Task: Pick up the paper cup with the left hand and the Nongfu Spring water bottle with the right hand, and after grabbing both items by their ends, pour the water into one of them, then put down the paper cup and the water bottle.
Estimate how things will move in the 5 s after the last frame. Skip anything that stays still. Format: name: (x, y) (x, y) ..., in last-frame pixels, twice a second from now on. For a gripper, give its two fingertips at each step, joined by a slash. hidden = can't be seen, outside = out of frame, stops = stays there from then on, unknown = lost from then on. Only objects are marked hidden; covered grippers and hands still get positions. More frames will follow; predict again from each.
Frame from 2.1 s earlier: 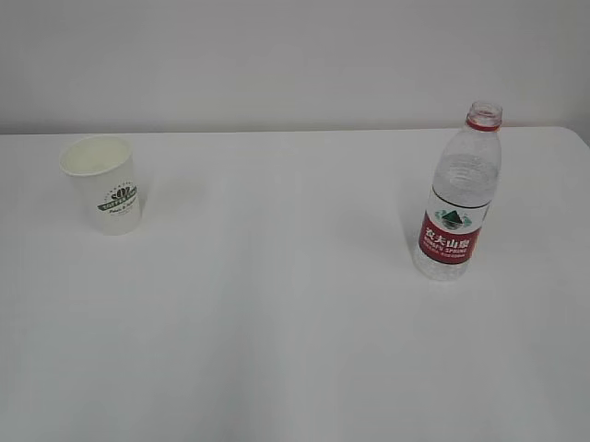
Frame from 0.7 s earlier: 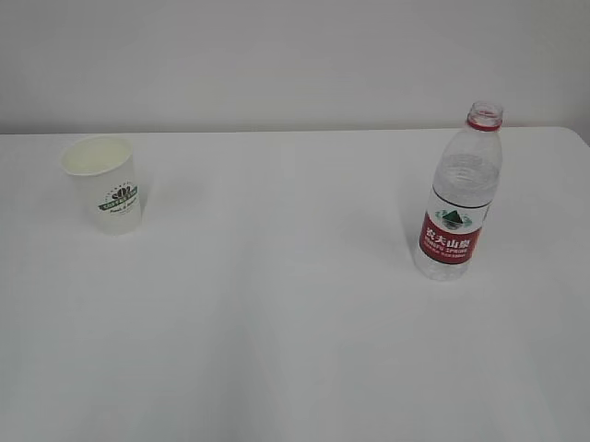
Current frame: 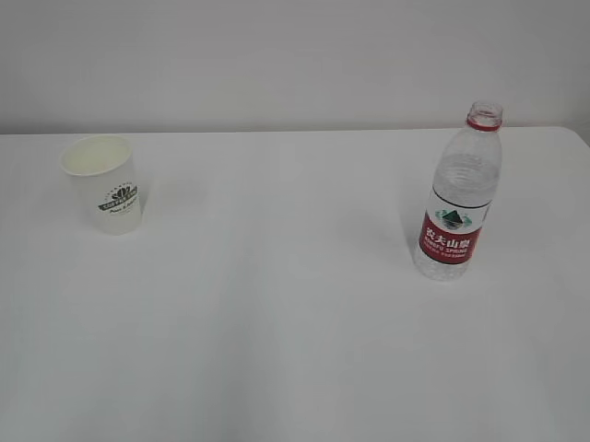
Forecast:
robot's right gripper: outside outside outside outside outside outside outside outside outside (584, 184)/outside (559, 172)/outside

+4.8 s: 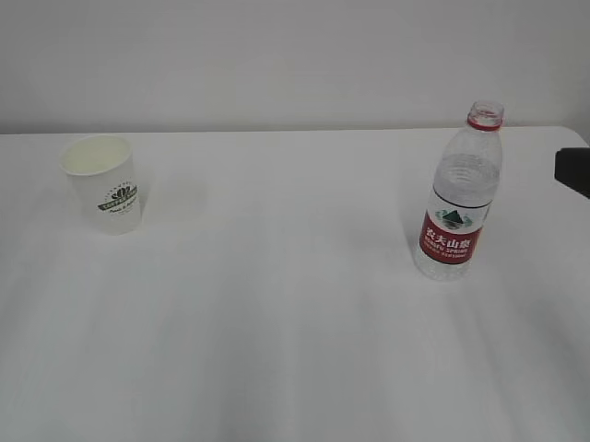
robot's left gripper: outside outside outside outside outside outside outside outside outside outside outside/(9, 226)
robot's right gripper: (568, 172)/outside (548, 178)/outside (542, 175)/outside (523, 212)/(576, 193) (506, 220)/(557, 203) (503, 227)/(553, 210) (503, 228)/(553, 209) (503, 228)/(553, 209) (494, 233)/(542, 214) (487, 244)/(534, 227) (487, 244)/(534, 227)

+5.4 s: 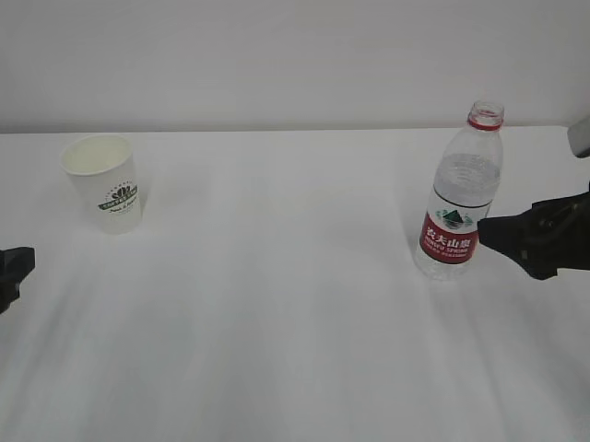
robot's left gripper: outside/(25, 255) outside/(17, 289) outside/(35, 291) outside/(53, 301) (24, 280)/(75, 288) (28, 257)/(86, 265) (28, 264)/(86, 272) (28, 264)/(86, 271) (28, 264)/(85, 271) (29, 261)/(85, 268) (34, 263)/(88, 270)
robot's right gripper: (487, 244)/(534, 227) (487, 244)/(533, 227) (486, 244)/(533, 227) (486, 244)/(533, 227) (486, 244)/(532, 226) (486, 245)/(532, 227) (485, 239)/(530, 220) (503, 242)/(552, 225) (503, 235)/(555, 216) (508, 224)/(564, 206) (481, 224)/(534, 207)

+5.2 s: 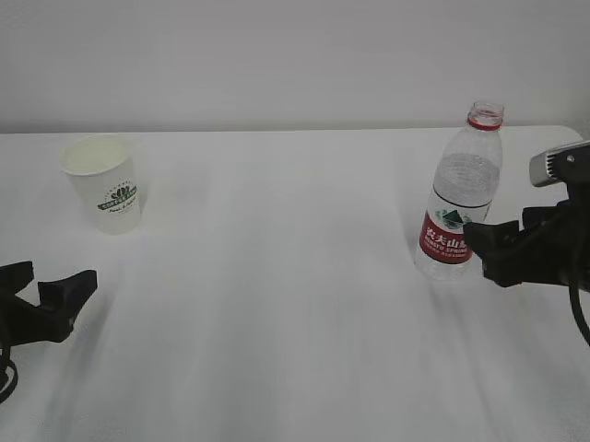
white paper cup: (104, 184) (104, 184) (104, 184) (104, 184) (104, 184) (106, 180) (109, 176) (111, 174) (112, 173) stops
robot's left gripper: (36, 273)/(90, 279) (48, 238)/(100, 244) (60, 226)/(112, 231) (73, 223)/(125, 227) (81, 218)/(132, 220) (88, 207)/(138, 207) (96, 196)/(144, 196) (89, 190)/(136, 190) (97, 188)/(143, 188) (112, 188)/(149, 191) (112, 180)/(150, 186)
robot's right gripper: (469, 236)/(520, 221) (468, 240)/(519, 227) (471, 250)/(523, 239) (471, 245)/(523, 234) (473, 245)/(525, 233) (474, 245)/(526, 232) (474, 245)/(526, 232) (474, 245)/(526, 232) (474, 245)/(526, 232) (477, 245)/(529, 231) (479, 245)/(532, 231)

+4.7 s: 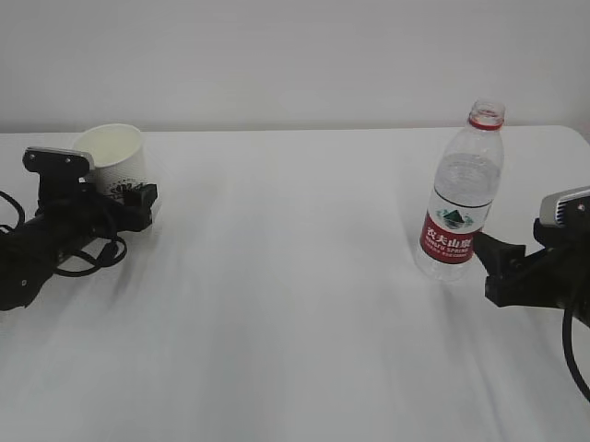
white paper cup: (113, 171) (106, 168) (107, 178) (109, 206) (112, 238) (114, 246) (114, 246) (114, 246) (113, 244) stops
robot's left gripper: (115, 186)/(152, 190) (110, 182)/(149, 190) (123, 197)/(159, 210) (132, 219)/(164, 240) (145, 254)/(172, 285) (147, 257)/(173, 288) (147, 257)/(173, 288) (147, 257)/(173, 288) (146, 256)/(173, 286) stops
robot's right gripper: (479, 245)/(532, 231) (480, 245)/(533, 230) (480, 245)/(533, 230) (479, 245)/(532, 230) (458, 253)/(508, 234) (453, 242)/(502, 221) (444, 259)/(491, 240) (445, 265)/(492, 250) (443, 247)/(490, 235) (436, 238)/(482, 227) (429, 223)/(474, 214)

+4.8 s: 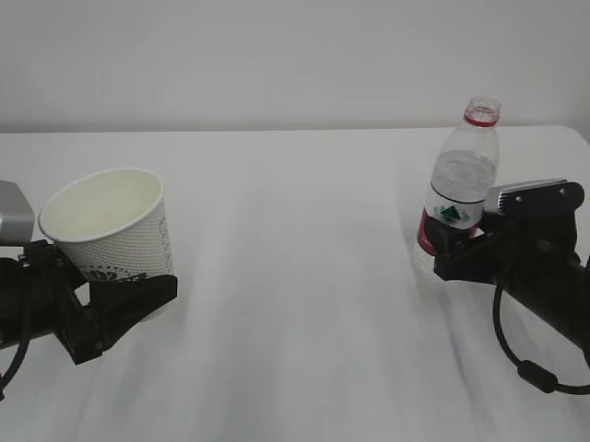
white paper cup: (112, 241) (112, 240) (111, 239) (110, 239) (110, 239) (112, 241) (117, 253) (119, 257) (140, 267) (166, 271) (205, 258)
clear water bottle with red label: (458, 190) (451, 182) (446, 180) (445, 180) (444, 180) (445, 190) (459, 184) (467, 171) (458, 173) (448, 177) (439, 182)
robot's left gripper: (145, 254)/(172, 283) (144, 253)/(171, 282) (144, 252)/(171, 281) (143, 251)/(170, 280) (142, 251)/(170, 279) (144, 253)/(171, 282) (152, 261)/(176, 297) (156, 262)/(177, 302) (171, 272)/(190, 317) (200, 278)/(219, 326) (245, 260)/(262, 314)
robot's right gripper: (430, 229)/(475, 219) (423, 220)/(467, 210) (411, 219)/(456, 210) (410, 209)/(453, 201) (412, 209)/(450, 199) (411, 219)/(447, 207) (421, 217)/(459, 202) (427, 207)/(466, 189) (418, 210)/(456, 189) (407, 220)/(442, 196) (401, 227)/(435, 201)

